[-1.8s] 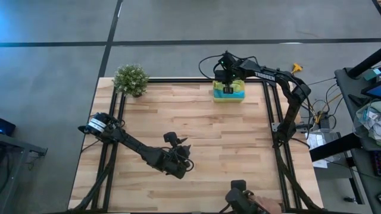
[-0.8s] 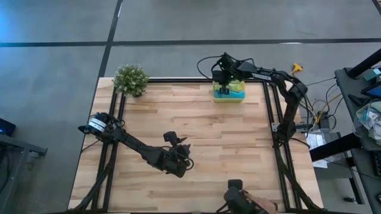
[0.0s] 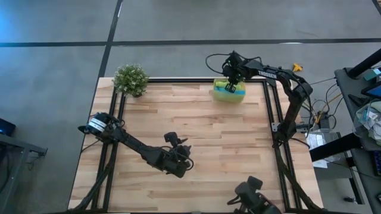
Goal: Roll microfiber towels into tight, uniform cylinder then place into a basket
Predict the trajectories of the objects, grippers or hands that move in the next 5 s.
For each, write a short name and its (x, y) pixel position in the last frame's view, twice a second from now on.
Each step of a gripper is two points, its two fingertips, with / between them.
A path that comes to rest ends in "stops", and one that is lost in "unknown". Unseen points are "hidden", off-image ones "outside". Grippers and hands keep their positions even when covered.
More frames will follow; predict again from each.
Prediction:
yellow-green basket: (229, 90) (227, 91) (231, 90) (235, 90) (244, 89) (251, 88) stops
rolled blue towel: (230, 92) (227, 95) (231, 94) (236, 93) (245, 92) (252, 92) stops
rolled green towel: (229, 86) (227, 87) (231, 87) (235, 86) (243, 85) (250, 85) stops
robot's left gripper: (187, 138)/(190, 144) (190, 134)/(191, 137) (191, 134)/(191, 134) (191, 136)/(191, 136) (189, 137)/(189, 137) (189, 137)/(189, 137) (189, 137)/(190, 137) (185, 123)/(185, 124) (164, 119)/(164, 119) (152, 121)/(152, 122) (150, 123)/(150, 123)
robot's right gripper: (230, 80)/(230, 80) (228, 75)/(228, 75) (221, 88)/(221, 88) (208, 94)/(208, 94) (224, 97)/(224, 97) (233, 91)/(233, 91) (232, 89)/(232, 89) (226, 91)/(226, 91) (231, 106)/(231, 106) (235, 115)/(235, 115) (235, 117)/(235, 117)

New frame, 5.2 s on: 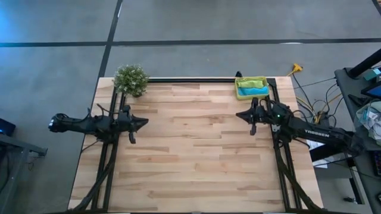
robot's right gripper: (235, 114)/(235, 114) (243, 111)/(243, 111) (238, 120)/(238, 120) (238, 124)/(238, 124) stops

